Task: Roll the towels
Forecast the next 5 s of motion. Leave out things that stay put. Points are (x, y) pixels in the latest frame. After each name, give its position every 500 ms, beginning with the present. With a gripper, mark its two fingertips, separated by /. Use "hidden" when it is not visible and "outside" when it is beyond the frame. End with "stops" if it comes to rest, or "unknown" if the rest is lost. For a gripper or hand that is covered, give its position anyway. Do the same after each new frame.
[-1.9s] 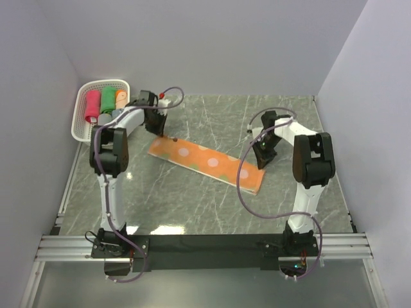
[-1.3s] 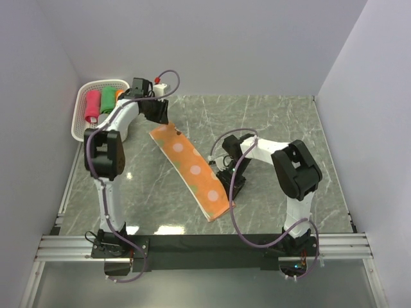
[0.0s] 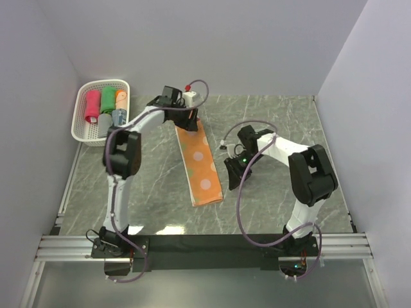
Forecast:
orange polka-dot towel: (198, 162) (197, 157) (196, 157) (195, 157) (195, 157) (194, 158) (194, 154) stops
robot's left gripper: (190, 126)/(197, 129) (167, 141)/(174, 149) (184, 193)/(185, 203) (193, 202)/(193, 211) (199, 204)/(199, 204) (192, 203)/(192, 203) (190, 173)/(190, 173) (189, 171)/(189, 171) (187, 163)/(189, 166) (176, 168)/(178, 175) (175, 170)/(179, 177)
robot's right gripper: (230, 189)/(232, 188) (212, 199)/(213, 198) (203, 204)/(204, 203) (217, 169)/(220, 169) (225, 169)/(228, 169) (227, 169)/(229, 169) (226, 166)/(229, 166) (226, 166)/(229, 166) (223, 168)/(226, 168) (199, 163)/(203, 162) (200, 161)/(206, 160)

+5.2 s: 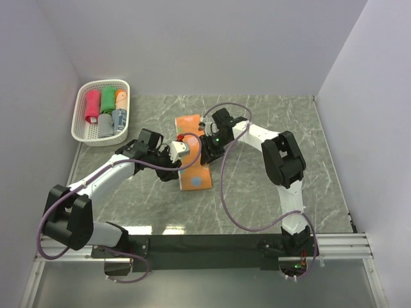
robot's left gripper: (175, 170)/(179, 177) (176, 170)/(179, 177) (181, 175)/(183, 182) (184, 181)/(185, 189) (173, 160)/(178, 167) (170, 164)/(174, 171) (176, 181)/(178, 190) (192, 186)/(191, 196) (195, 185)/(195, 190) (190, 201)/(190, 201) (191, 191)/(191, 191)
robot's right gripper: (201, 164)/(206, 163) (204, 167)/(204, 167) (206, 166)/(206, 166) (204, 166)/(210, 164) (190, 173)/(191, 174) (188, 190)/(189, 190) (188, 173)/(189, 174) (192, 181)/(193, 181) (191, 181)/(193, 181) (209, 150)/(216, 151) (225, 162)/(232, 158)

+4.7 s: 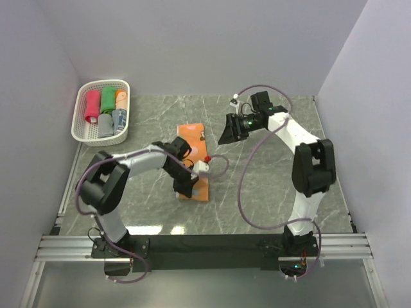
robot's left gripper: (191, 197)/(191, 197) (191, 193)/(191, 193) (190, 192)/(190, 192) (188, 190)/(188, 190) (184, 183)/(184, 183) (165, 154)/(167, 156) (162, 184)/(164, 192) (185, 196)/(184, 205) (187, 196)/(187, 198) (188, 204)/(188, 205) (189, 194)/(189, 194)
robot's right gripper: (218, 144)/(225, 143) (225, 166)/(231, 161) (194, 194)/(198, 182) (192, 199)/(195, 189) (191, 194)/(191, 194) (191, 195)/(191, 195) (192, 199)/(192, 199) (192, 199)/(192, 199) (194, 199)/(194, 199) (215, 154)/(218, 154) (233, 145)/(236, 142)

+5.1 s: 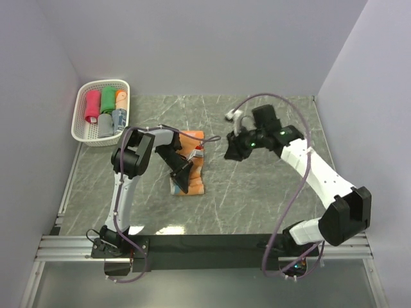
orange polka-dot towel: (189, 164) (189, 164) (188, 164) (188, 166) (187, 170) (187, 173) (188, 172) stops
robot's left gripper: (188, 193)/(188, 193) (187, 193)/(188, 193) (187, 192)/(187, 192) (183, 178)/(184, 179) (158, 145)/(160, 147) (162, 176)/(164, 184) (188, 196)/(187, 205) (186, 199)/(186, 201) (185, 198)/(185, 199) (186, 192)/(186, 193) (186, 190)/(186, 189)
robot's right gripper: (224, 157)/(227, 153) (193, 195)/(195, 186) (190, 194)/(191, 189) (194, 199)/(194, 199) (194, 202)/(194, 202) (193, 201)/(193, 201) (191, 199)/(191, 199) (193, 194)/(195, 195) (211, 159)/(214, 158) (223, 163)/(227, 158) (192, 194)/(194, 184)

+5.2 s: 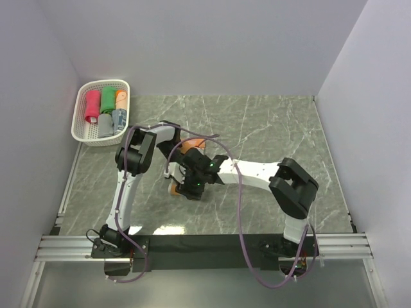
robot's left gripper: (186, 189)/(186, 189) (185, 183)/(186, 182) (167, 148)/(170, 148) (131, 111)/(146, 123) (165, 175)/(167, 195) (185, 187)/(184, 202) (189, 190)/(188, 197) (190, 195)/(190, 195) (189, 188)/(189, 188) (189, 183)/(189, 183) (187, 184)/(187, 184)
robot's right gripper: (189, 198)/(190, 187) (190, 191)/(190, 191) (193, 195)/(193, 195) (193, 194)/(193, 194) (194, 192)/(194, 192) (194, 192)/(194, 192) (194, 191)/(194, 191) (204, 172)/(208, 170) (231, 116)/(246, 106) (217, 175)/(223, 155) (193, 194)/(194, 177)

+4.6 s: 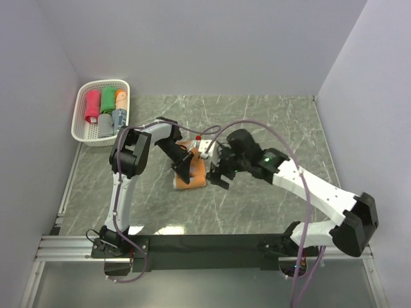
robot's left gripper: (189, 183)/(189, 183) (187, 184)/(187, 184) (184, 183)/(185, 183) (156, 140)/(159, 141) (145, 155)/(151, 162) (176, 186)/(176, 198) (184, 181)/(183, 190) (186, 183)/(185, 187) (185, 180)/(185, 183) (185, 175)/(185, 176) (182, 177)/(183, 178)
robot's right gripper: (210, 182)/(215, 162) (192, 195)/(193, 178) (190, 185)/(190, 185) (188, 186)/(188, 184) (188, 184)/(188, 183) (187, 189)/(188, 189) (188, 189)/(189, 189) (193, 179)/(195, 180) (233, 141)/(237, 139) (229, 170)/(234, 164) (193, 180)/(194, 169)

